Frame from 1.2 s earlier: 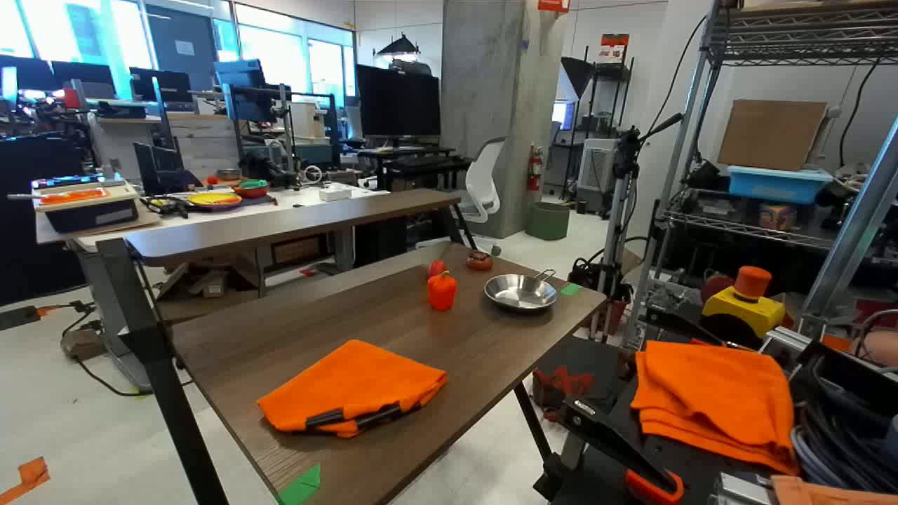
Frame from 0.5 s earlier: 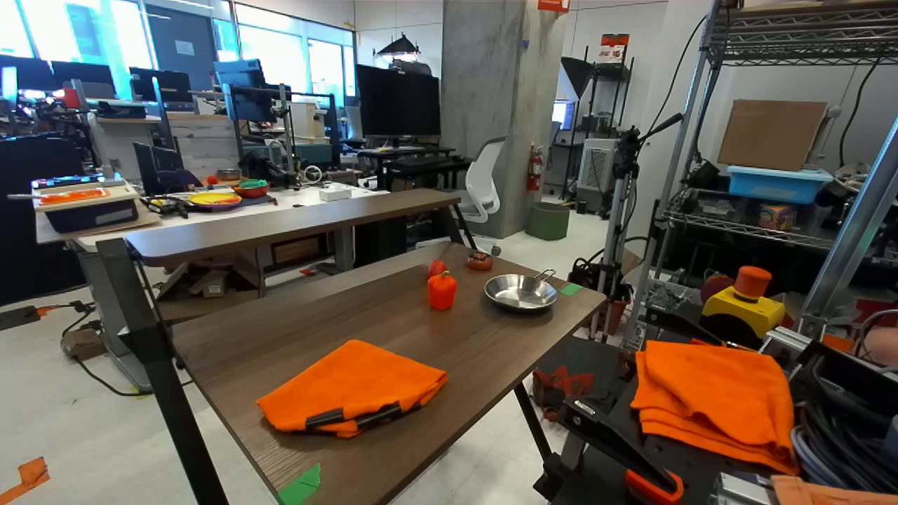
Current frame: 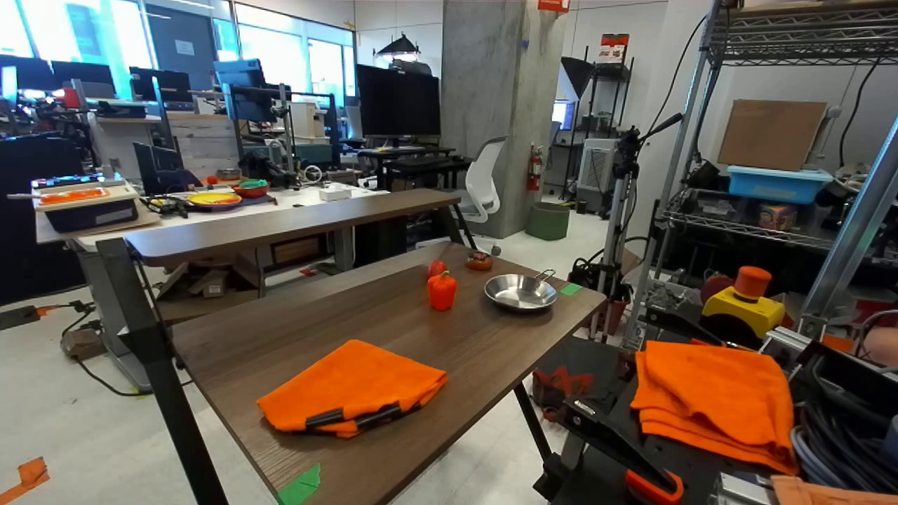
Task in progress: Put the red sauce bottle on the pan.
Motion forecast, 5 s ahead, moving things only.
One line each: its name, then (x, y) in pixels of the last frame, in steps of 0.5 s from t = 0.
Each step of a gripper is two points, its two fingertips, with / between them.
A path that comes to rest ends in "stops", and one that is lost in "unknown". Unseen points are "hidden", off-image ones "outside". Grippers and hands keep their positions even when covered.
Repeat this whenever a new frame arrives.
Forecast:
red bell pepper toy: (442, 292) (442, 292) (442, 292) (442, 292) (442, 292) (442, 292) (442, 292) (442, 292) (441, 292) (452, 284) (467, 274)
gripper: outside (495, 42)/(447, 7) (462, 117)/(412, 109) (456, 170)/(409, 173) (457, 209)/(414, 218) (459, 236)/(420, 250) (460, 252)/(423, 271) (467, 264)/(431, 287) (456, 279)/(432, 295) (448, 268)/(430, 279) (459, 241)/(442, 249)

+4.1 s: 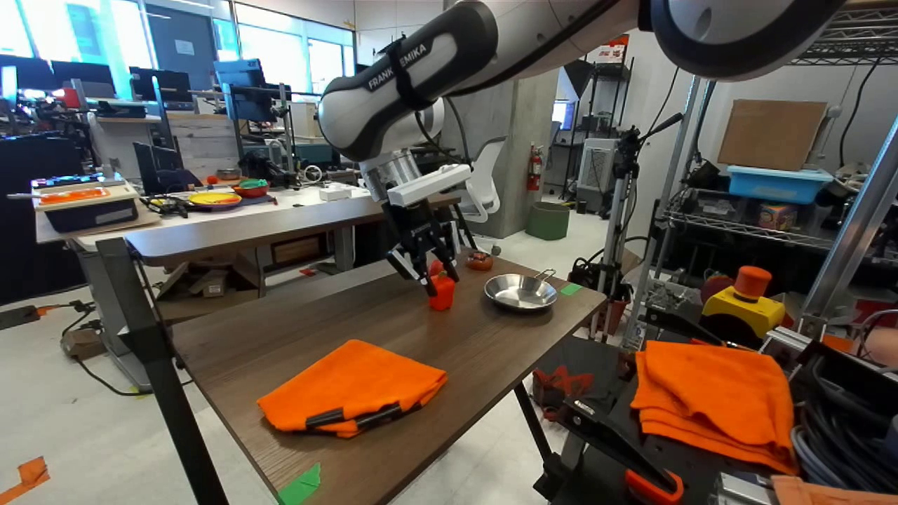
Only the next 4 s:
red bell pepper toy: (441, 292) (456, 282) (471, 272) (486, 262) (501, 265) (514, 268) (521, 272) (521, 279) (521, 282)
gripper: (455, 281)/(435, 294) (444, 256)/(426, 267) (470, 244)/(453, 251) (503, 255)/(485, 261) (522, 258)/(503, 265) (529, 258)/(509, 265) (536, 264)/(516, 272) (533, 269)/(513, 277) (539, 268)/(512, 280)

